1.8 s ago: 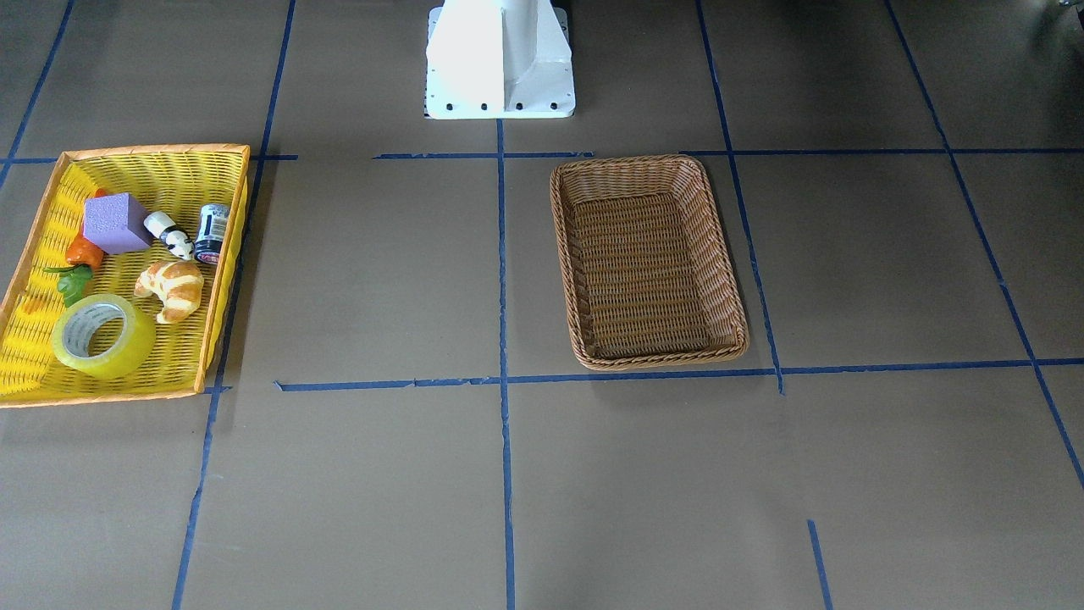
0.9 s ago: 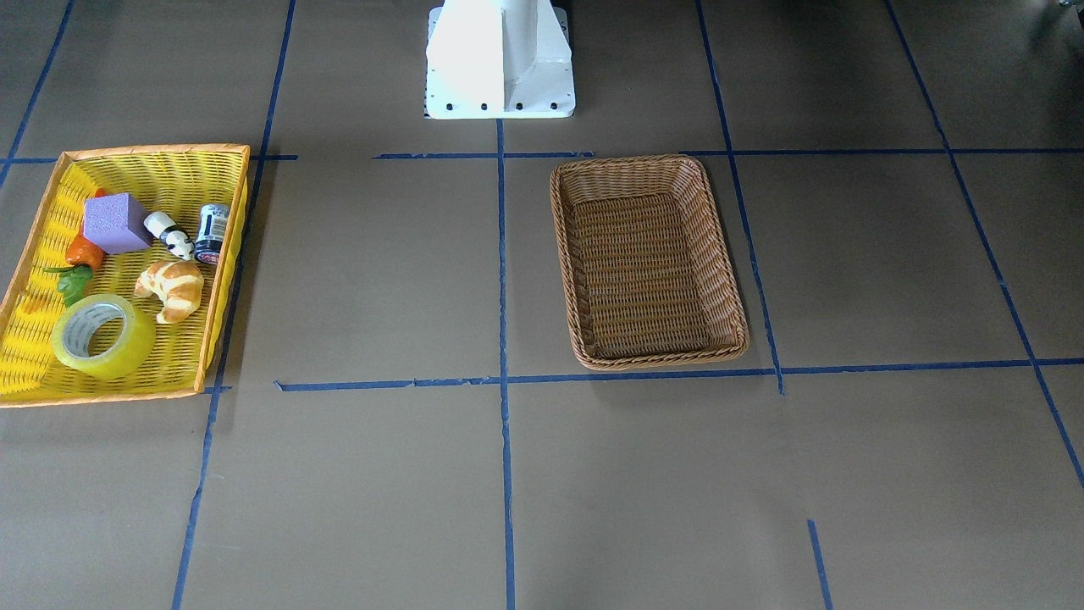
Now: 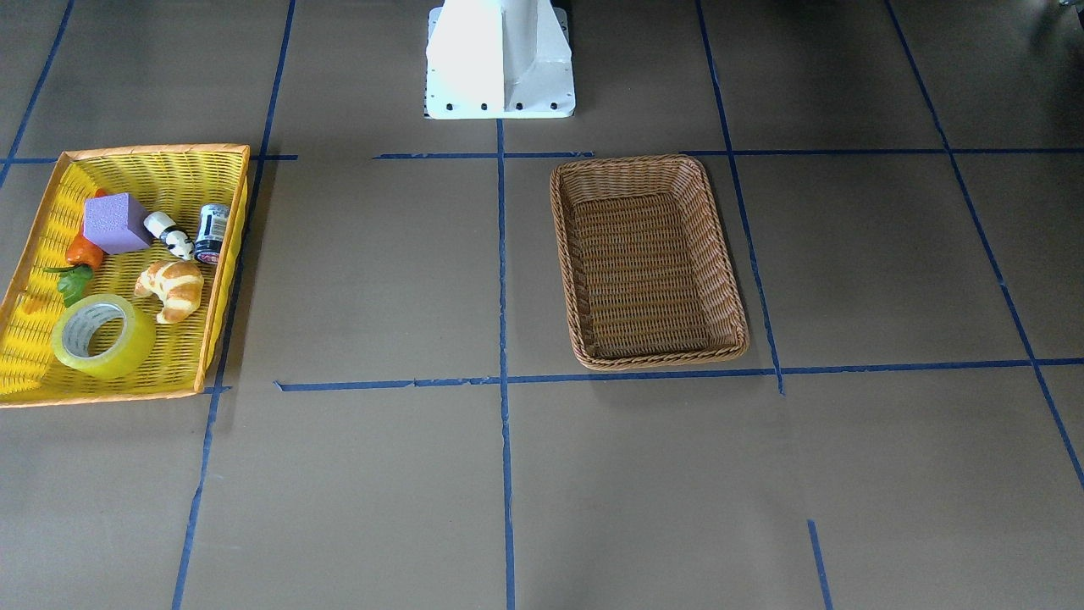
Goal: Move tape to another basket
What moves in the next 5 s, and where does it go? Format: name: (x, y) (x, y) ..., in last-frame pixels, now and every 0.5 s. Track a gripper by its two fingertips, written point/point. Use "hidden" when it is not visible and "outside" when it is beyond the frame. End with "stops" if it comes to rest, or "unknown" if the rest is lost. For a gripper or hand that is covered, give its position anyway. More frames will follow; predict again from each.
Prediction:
yellow tape roll: (103, 336) (103, 336) (103, 336) (103, 335) (104, 333) (105, 331) (104, 329) (70, 327) (43, 323) (151, 283) (258, 243)
robot's left gripper: outside outside outside outside outside outside outside outside outside outside/(1047, 246) (940, 250)/(881, 241)
robot's right gripper: outside outside (65, 317)/outside (102, 330)/(38, 334) (108, 334)/(46, 337) (107, 334)/(55, 336) (90, 336)/(75, 336) (30, 340)/(18, 340) (23, 331)/(12, 332) (112, 285)/(102, 287) (232, 249)/(224, 251)

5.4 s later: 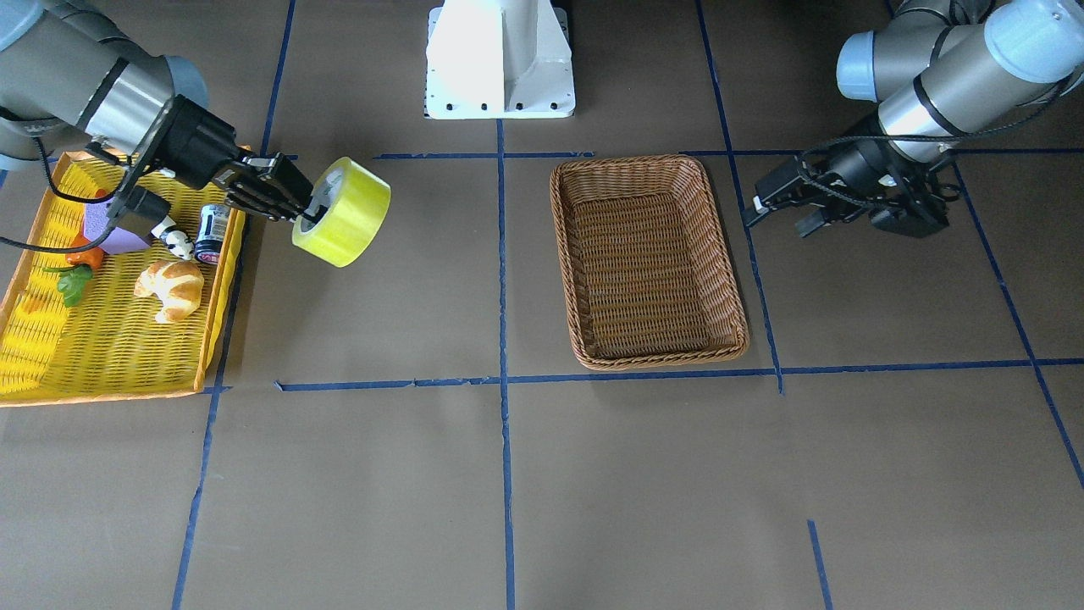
yellow tape roll: (342, 212) (420, 145) (464, 100) (498, 63) (508, 46) (516, 37) (522, 36) (528, 34) (549, 42) (584, 75) (616, 128)
robot's left gripper: (799, 233)/(750, 223) (700, 180)/(665, 160) (610, 113)/(594, 80) (547, 45)/(554, 9) (535, 39)/(542, 5) (516, 28)/outside (504, 26)/outside (496, 15)/(496, 14) (507, 21)/(507, 21) (561, 62)/(561, 62) (576, 136)/(576, 136)
robot's right gripper: (332, 224)/(326, 227) (422, 161)/(418, 167) (475, 112)/(472, 120) (498, 80)/(495, 89) (506, 57)/(503, 66) (518, 49)/(515, 57) (525, 46)/(522, 55) (524, 32)/(512, 68) (519, 28)/(506, 71) (509, 57)/(494, 96) (475, 148)/(446, 180)

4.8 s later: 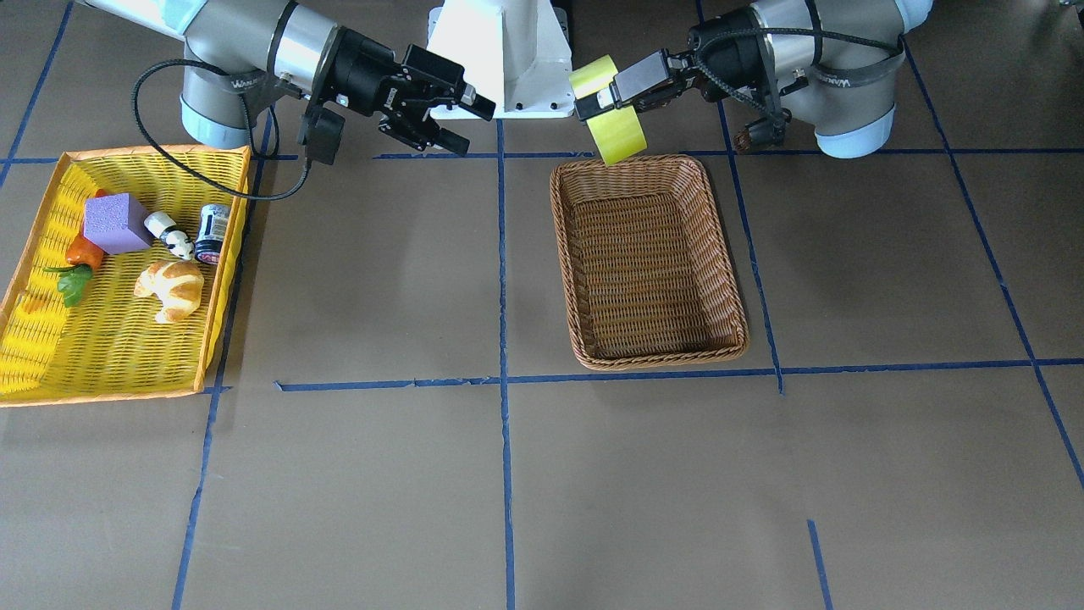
yellow tape roll: (610, 110) (627, 161) (644, 212) (654, 244) (654, 251) (655, 249) (651, 247) (636, 251) stops
robot's left gripper: (576, 113)/(576, 113) (574, 173)/(574, 173) (599, 222)/(599, 222) (620, 250)/(620, 250) (616, 251)/(616, 251) (621, 246)/(621, 246) (612, 242)/(612, 241) (631, 243)/(592, 240) (707, 214)/(643, 204) (849, 222)/(779, 210) (1003, 226)/(935, 213)
robot's right gripper: (491, 114)/(467, 148) (435, 219)/(393, 241) (339, 274)/(274, 282) (234, 271)/(153, 281) (165, 269)/(79, 278) (158, 267)/(73, 276) (159, 259)/(75, 269) (138, 258)/(54, 269) (3, 247)/outside outside outside

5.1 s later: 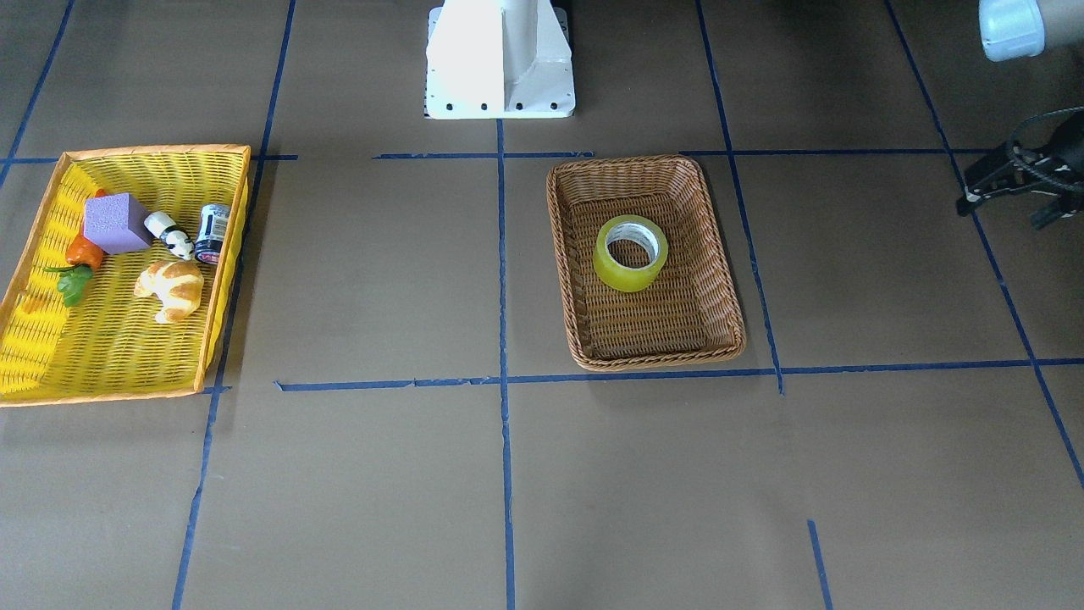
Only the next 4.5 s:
robot's left gripper: (1029, 224)/(961, 211) outside/(1060, 207) outside stops

